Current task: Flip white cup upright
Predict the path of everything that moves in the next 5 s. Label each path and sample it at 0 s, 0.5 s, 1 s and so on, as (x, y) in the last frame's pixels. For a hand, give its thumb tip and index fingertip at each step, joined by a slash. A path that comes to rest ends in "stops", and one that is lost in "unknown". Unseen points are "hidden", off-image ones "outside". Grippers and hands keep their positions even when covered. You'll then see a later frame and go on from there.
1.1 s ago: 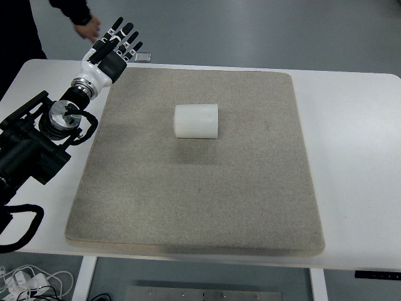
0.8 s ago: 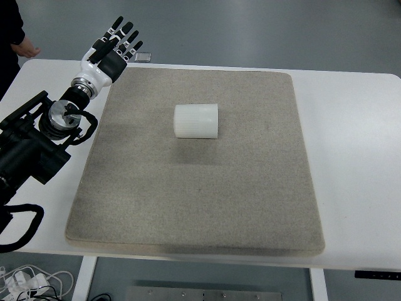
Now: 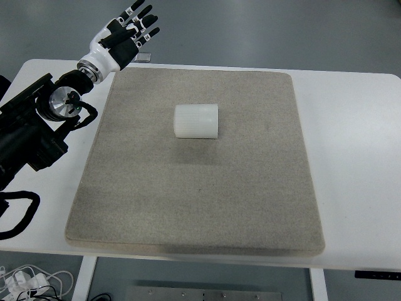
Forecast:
white cup: (196, 121) (196, 121) (196, 121) (196, 121) (196, 121) (196, 121) (195, 122) (197, 111) (201, 73) (176, 57) (161, 64)
black and white robot hand: (157, 18)/(143, 0) (192, 54)/(192, 8) (205, 106)/(221, 59) (201, 116)/(221, 73) (197, 125)/(220, 87) (200, 133)/(224, 97) (201, 139)/(225, 105) (202, 127)/(221, 95) (209, 81)/(216, 46) (177, 60)/(181, 24) (162, 70)/(162, 29)

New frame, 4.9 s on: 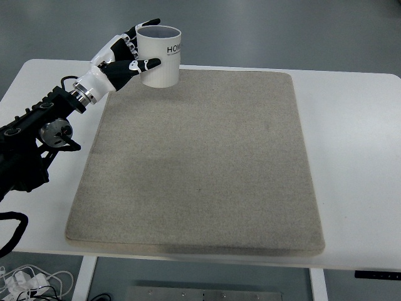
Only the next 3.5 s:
white cup: (159, 56) (167, 91) (169, 105) (172, 115) (169, 115) (166, 116) (163, 116) (161, 117)
black and white robot hand: (160, 61)/(160, 21) (169, 101)/(171, 58) (172, 116)/(174, 74) (176, 127)/(179, 86) (180, 122)/(180, 78) outside outside outside

